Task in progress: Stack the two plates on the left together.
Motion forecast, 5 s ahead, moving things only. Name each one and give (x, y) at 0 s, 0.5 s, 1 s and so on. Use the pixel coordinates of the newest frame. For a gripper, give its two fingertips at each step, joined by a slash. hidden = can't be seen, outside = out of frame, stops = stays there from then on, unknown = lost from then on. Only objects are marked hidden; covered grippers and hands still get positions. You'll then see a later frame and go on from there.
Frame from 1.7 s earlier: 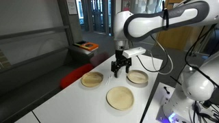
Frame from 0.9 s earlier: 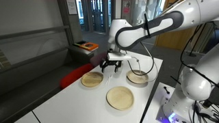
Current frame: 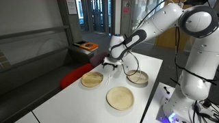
dark-grained wooden plate: (92, 79) (92, 79) (92, 79) (92, 79) (92, 79) (92, 79) (90, 79) (89, 76) (90, 79) (93, 81) (102, 80)
gripper: (113, 70)/(104, 69) (112, 71)/(104, 69) (112, 73)/(104, 71) (109, 76)/(101, 75) (106, 76)/(99, 75) (104, 77)/(97, 75) (102, 77)/(98, 76) (100, 76)/(99, 76) (98, 75)/(98, 75) (105, 75)/(105, 75) (111, 69)/(111, 70)

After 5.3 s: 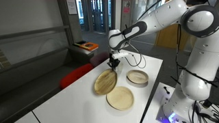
dark-grained wooden plate: (106, 82) (115, 85) (121, 88) (118, 88) (114, 88) (114, 89) (114, 89) (114, 89) (115, 90) (115, 91) (114, 92)
smooth pale yellow plate: (120, 98) (120, 98) (120, 98) (117, 96) (114, 95) (114, 94) stops
gripper: (115, 72)/(114, 72) (122, 73)/(121, 74) (125, 74)/(125, 74) (125, 73)/(125, 74) (121, 77)/(120, 78) (119, 76)/(119, 76) (119, 77)/(118, 77) (120, 78)/(120, 78) (121, 78)/(121, 78) (121, 78)/(120, 79) (121, 79)/(119, 81)

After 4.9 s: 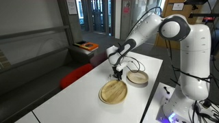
dark-grained wooden plate: (114, 92) (115, 92) (115, 92) (114, 92) (113, 92) (111, 91) (109, 91) (108, 91) (108, 91) (107, 92) (106, 93)
smooth pale yellow plate: (112, 93) (112, 93) (113, 93) (113, 93) (112, 93) (110, 92) (108, 92) (108, 92) (107, 92) (107, 92) hidden
gripper: (121, 79)/(119, 81) (123, 79)/(118, 83) (123, 78)/(118, 83) (122, 79)/(117, 84) (121, 81)/(117, 85) (119, 83)/(117, 84) (118, 82)/(116, 84) (119, 81)/(115, 86) (118, 83)/(116, 86) (117, 84)/(116, 85) (115, 84)/(114, 85)

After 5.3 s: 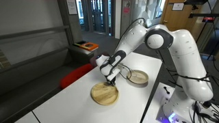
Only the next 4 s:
dark-grained wooden plate: (105, 93) (104, 95) (102, 97) (102, 99) (101, 100) (100, 101) stops
gripper: (115, 85)/(114, 86) (113, 86)/(112, 87) (112, 88)/(111, 89) (111, 89)/(110, 90) (113, 89)/(110, 94) (113, 87)/(108, 95) (111, 86)/(106, 93) (108, 82)/(102, 89) (106, 79)/(98, 84)

